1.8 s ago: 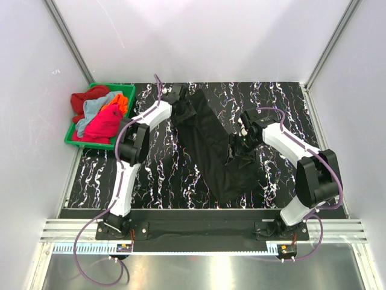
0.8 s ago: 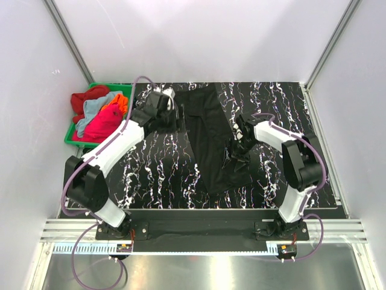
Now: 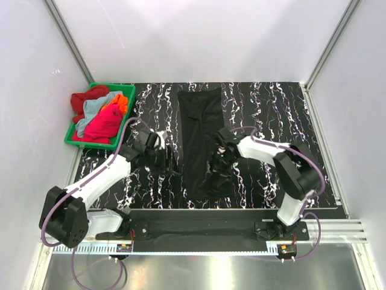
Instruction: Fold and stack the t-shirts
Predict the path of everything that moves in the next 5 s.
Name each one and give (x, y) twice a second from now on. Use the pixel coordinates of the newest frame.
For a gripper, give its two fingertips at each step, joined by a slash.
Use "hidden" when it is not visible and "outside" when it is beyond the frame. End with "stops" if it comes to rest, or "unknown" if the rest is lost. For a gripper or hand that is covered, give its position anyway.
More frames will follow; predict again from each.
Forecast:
black t-shirt: (205, 144) (205, 144) (205, 144) (205, 144) (205, 146) (204, 147) (204, 149) (204, 149) (204, 148) (204, 146) (204, 132)
left gripper: (182, 175)/(177, 167) (194, 192)/(185, 197) (193, 192)/(185, 198) (192, 193)/(186, 198) (189, 196)/(187, 198) (188, 197)/(186, 199) (188, 199)/(186, 201) (187, 200)/(185, 202) (185, 198)/(183, 199) (183, 186)/(182, 187) (184, 136)/(182, 138)
right gripper: (203, 182)/(216, 186) (230, 182)/(240, 187) (229, 190)/(239, 192) (229, 192)/(236, 193) (229, 195)/(233, 196) (228, 196)/(232, 198) (226, 197)/(230, 199) (227, 198)/(230, 199) (228, 194)/(231, 196) (227, 184)/(230, 186) (220, 141)/(223, 142)

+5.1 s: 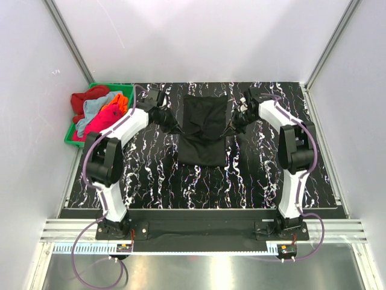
black t-shirt: (204, 130) (204, 129) (204, 129) (204, 129) (204, 129) (206, 133) (207, 144) (207, 147) (207, 147) (209, 146) (215, 145)
left gripper: (184, 133)/(182, 134) (186, 126)/(182, 128) (184, 117)/(178, 120) (186, 133)/(177, 136) (189, 153)/(182, 156) (187, 162)/(183, 163) (187, 169)/(183, 170) (190, 154)/(183, 155) (195, 146)/(188, 148) (196, 143)/(189, 147) (190, 142)/(181, 147)
right gripper: (220, 136)/(223, 137) (224, 126)/(228, 129) (234, 114)/(240, 119) (228, 133)/(236, 135) (217, 156)/(224, 156) (219, 165)/(224, 166) (216, 173)/(222, 175) (208, 179)/(214, 180) (214, 158)/(219, 159) (224, 143)/(229, 146) (234, 142)/(243, 148)

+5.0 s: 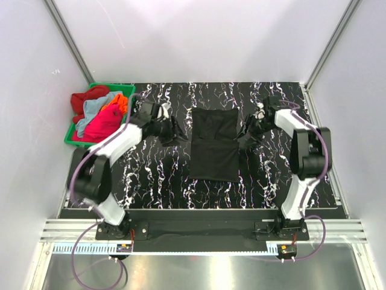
black t-shirt: (215, 145) (215, 145) (215, 145) (215, 145) (215, 145) (214, 144) (212, 152) (209, 165) (209, 166) (208, 163) (209, 151)
left gripper: (190, 140)/(181, 145) (193, 171)/(184, 180) (193, 177)/(185, 187) (194, 176)/(187, 186) (195, 176)/(189, 183) (193, 176)/(189, 179) (189, 183)/(186, 185) (189, 199)/(186, 201) (186, 183)/(184, 185) (184, 159)/(182, 161) (189, 135)/(188, 137)
right gripper: (234, 140)/(243, 146) (240, 174)/(248, 185) (240, 180)/(247, 192) (236, 179)/(243, 189) (235, 179)/(239, 186) (235, 180)/(237, 183) (237, 186)/(239, 187) (237, 196)/(239, 198) (236, 185)/(238, 187) (234, 166)/(236, 168) (233, 143)/(235, 144)

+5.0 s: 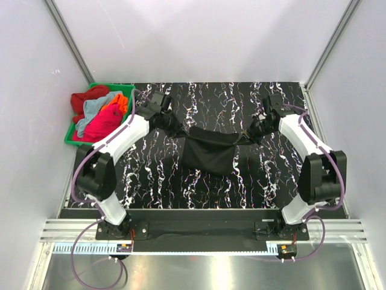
black t-shirt: (209, 151) (209, 150) (208, 159) (203, 179) (201, 184) (202, 178) (200, 172) stops
left gripper: (189, 135)/(188, 137) (186, 145)/(184, 146) (178, 168)/(176, 169) (173, 182)/(171, 184) (176, 168)/(174, 170) (179, 154)/(177, 155) (179, 137)/(172, 139) (179, 134)/(167, 135) (181, 142)/(171, 144) (182, 146)/(175, 148) (182, 146)/(179, 147)
right gripper: (233, 143)/(235, 144) (234, 149)/(236, 150) (232, 173)/(234, 175) (232, 190)/(234, 191) (233, 180)/(235, 181) (232, 166)/(234, 167) (238, 149)/(244, 153) (229, 139)/(241, 144) (220, 146)/(230, 150) (217, 150)/(225, 152) (219, 151)/(223, 153)

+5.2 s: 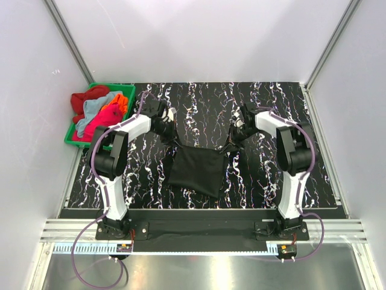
left gripper: (182, 146)/(180, 147) (185, 147)/(181, 148) (188, 142)/(180, 145) (218, 152)/(211, 155) (239, 162)/(231, 165) (247, 168)/(237, 172) (250, 171)/(240, 174) (247, 168)/(236, 172) (244, 168)/(233, 171) (243, 167)/(233, 170) (241, 168)/(232, 173)
right gripper: (220, 152)/(223, 153) (225, 160)/(227, 161) (229, 165)/(232, 167) (239, 170)/(247, 173) (244, 173)/(254, 177) (243, 173)/(253, 177) (242, 173)/(253, 177) (239, 172)/(250, 176) (235, 172)/(246, 175) (237, 169)/(247, 173) (233, 172)/(244, 175)

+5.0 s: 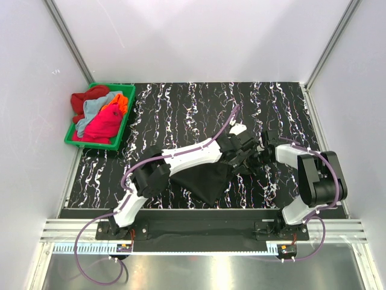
black t-shirt: (203, 175) (203, 175) (203, 175) (203, 175) (205, 174) (205, 174) (205, 174) (205, 174) (206, 173) (218, 161) (254, 133)
left gripper: (241, 168)/(232, 173) (238, 169)/(231, 172) (238, 168)/(233, 169) (239, 166)/(235, 168) (204, 148)/(199, 150) (197, 164)/(191, 161) (193, 169)/(189, 164) (190, 165)/(182, 158) (184, 165)/(179, 159) (181, 164)/(176, 159) (180, 168)/(174, 164)
right gripper: (233, 172)/(244, 175) (232, 173)/(242, 175) (233, 172)/(243, 175) (235, 172)/(244, 175) (246, 149)/(254, 154) (221, 166)/(229, 169) (227, 162)/(235, 169) (229, 166)/(240, 175) (229, 165)/(237, 170) (241, 153)/(244, 155) (269, 119)/(272, 122)

